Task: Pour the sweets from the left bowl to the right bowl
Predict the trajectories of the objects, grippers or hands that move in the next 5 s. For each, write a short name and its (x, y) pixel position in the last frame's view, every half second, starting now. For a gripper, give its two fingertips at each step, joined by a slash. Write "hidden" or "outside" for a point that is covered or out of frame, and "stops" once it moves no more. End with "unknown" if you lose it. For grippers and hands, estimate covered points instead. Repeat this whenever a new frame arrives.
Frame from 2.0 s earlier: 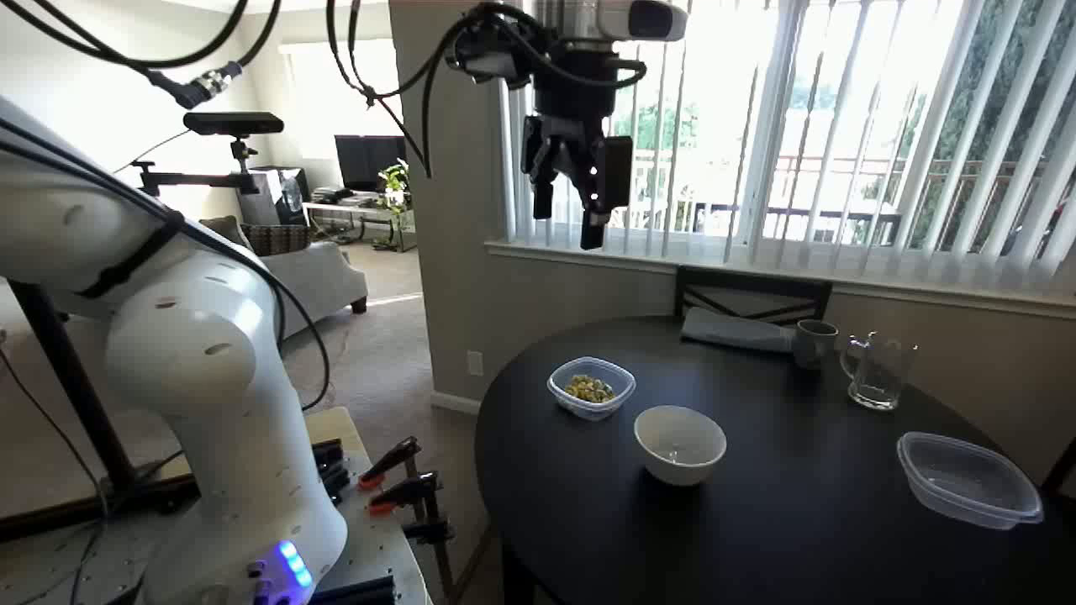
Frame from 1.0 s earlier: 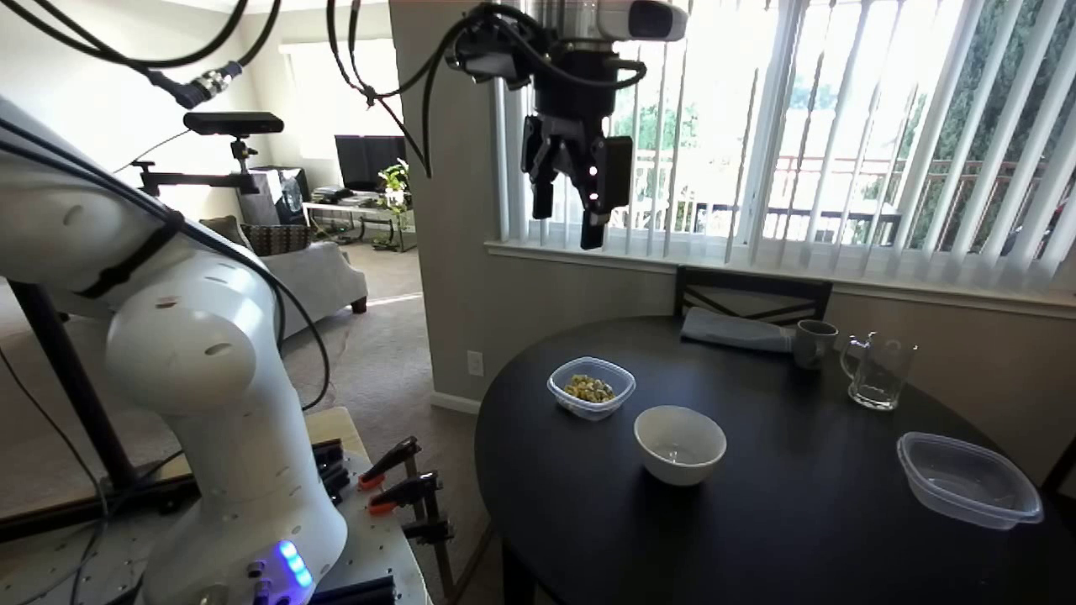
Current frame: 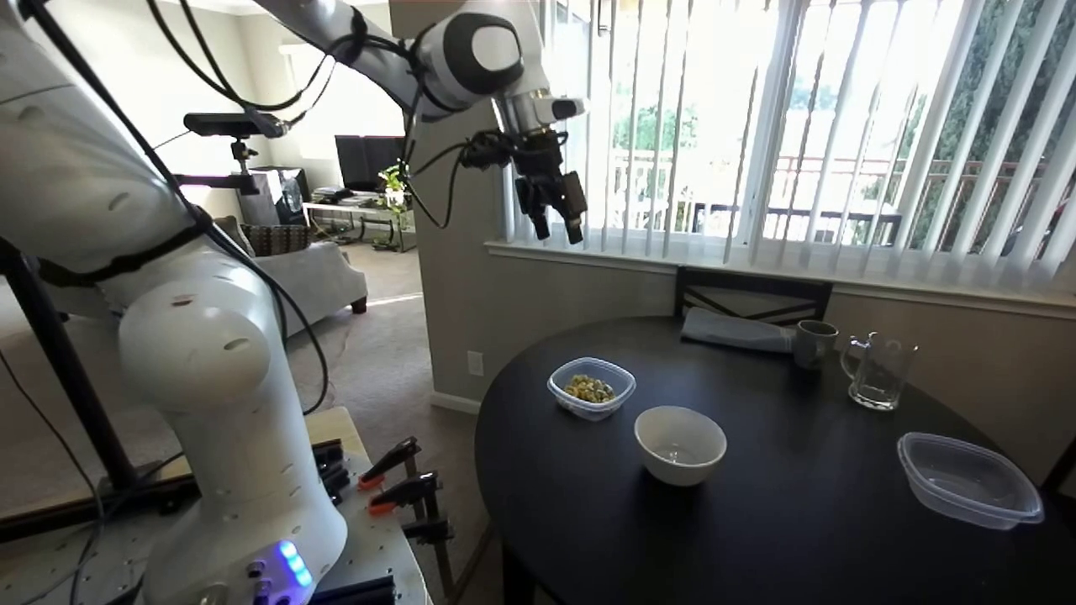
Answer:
gripper: (576, 241)/(546, 238) (612, 318)/(580, 307) (620, 356)/(589, 344) (638, 372)/(607, 359) (657, 380)/(627, 365) (665, 404)/(634, 386) (654, 403)/(623, 383) (623, 394)/(594, 374) (619, 393)/(593, 370) (623, 415)/(601, 390) (614, 416)/(601, 401)

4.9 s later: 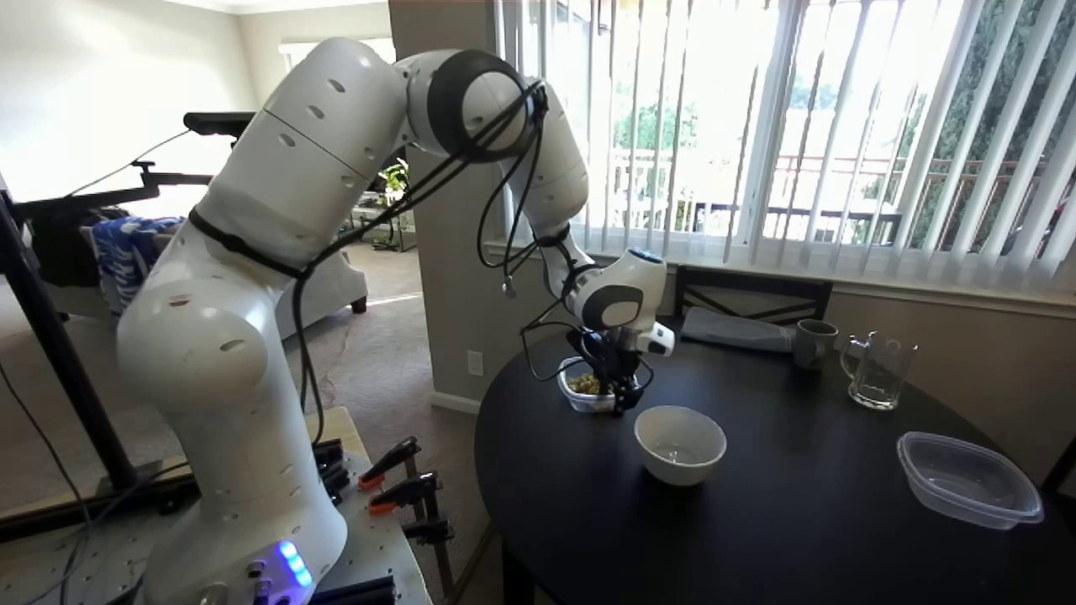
small clear plastic container: (594, 383) (585, 384) (576, 374) (571, 342) (579, 313) (602, 301) (632, 309) (654, 334) (677, 358) (695, 375) (702, 374)
pile of gold-wrapped sweets: (594, 387) (587, 389) (579, 382) (574, 351) (580, 324) (603, 315) (632, 325) (655, 353) (679, 381) (697, 401) (706, 406)
gripper: (615, 417)/(601, 400) (609, 407)/(605, 403) (594, 384)/(593, 382) (580, 350)/(579, 349) (590, 319)/(589, 318) (618, 304)/(617, 303) (636, 308)/(635, 307) (655, 324)/(655, 323) (675, 351)/(675, 351) (705, 371)/(705, 371) (727, 378)/(727, 379)

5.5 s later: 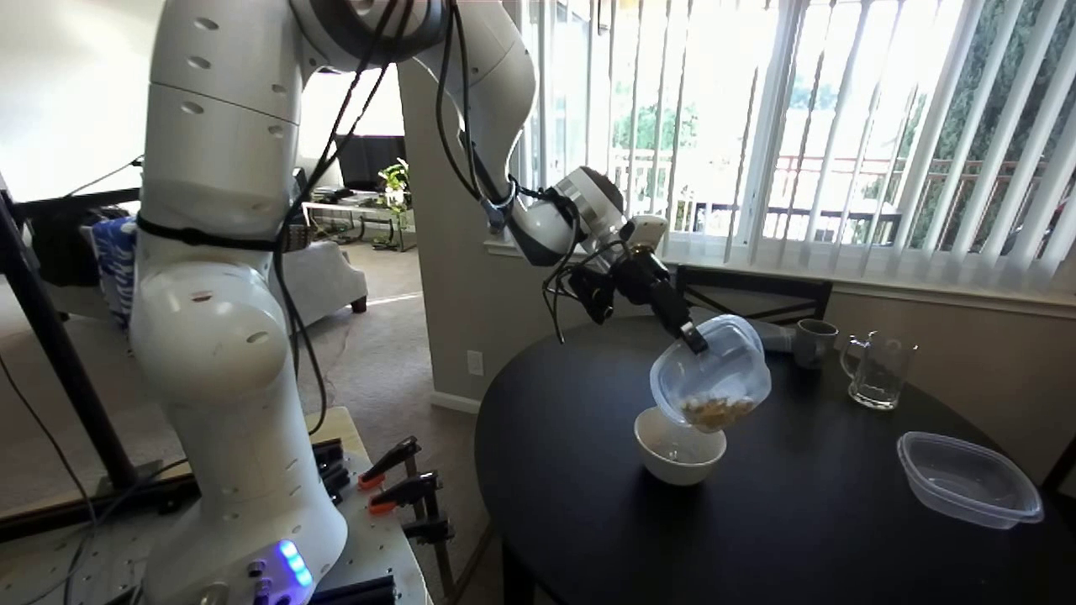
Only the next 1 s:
small clear plastic container: (710, 373) (707, 358) (704, 343)
pile of gold-wrapped sweets: (715, 410) (695, 429) (676, 447)
gripper: (705, 349)/(705, 350) (691, 317)/(692, 319) (695, 313)/(696, 314)

